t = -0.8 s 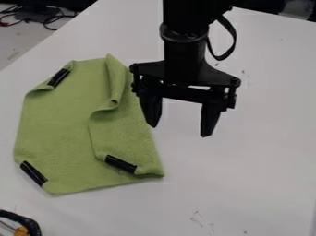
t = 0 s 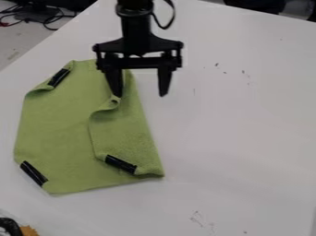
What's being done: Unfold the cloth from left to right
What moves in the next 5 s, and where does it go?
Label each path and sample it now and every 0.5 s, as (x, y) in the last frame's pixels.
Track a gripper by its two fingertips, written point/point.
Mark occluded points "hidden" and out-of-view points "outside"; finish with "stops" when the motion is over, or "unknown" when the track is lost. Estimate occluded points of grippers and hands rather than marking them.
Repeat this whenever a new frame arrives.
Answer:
green cloth with black tape: (87, 127) (87, 127) (87, 127) (87, 127) (87, 127) (98, 124) (109, 121) (116, 119) (120, 118) (124, 117) (124, 117)
black robot gripper: (118, 97)/(162, 96) (100, 101)/(137, 100) (104, 110)/(129, 109) (107, 112)/(117, 112) (119, 98)/(126, 98) (151, 95)/(158, 94) (184, 91)/(190, 90) (199, 89)/(210, 86) (202, 88)/(222, 83) (201, 86)/(228, 79) (180, 79)/(211, 74)

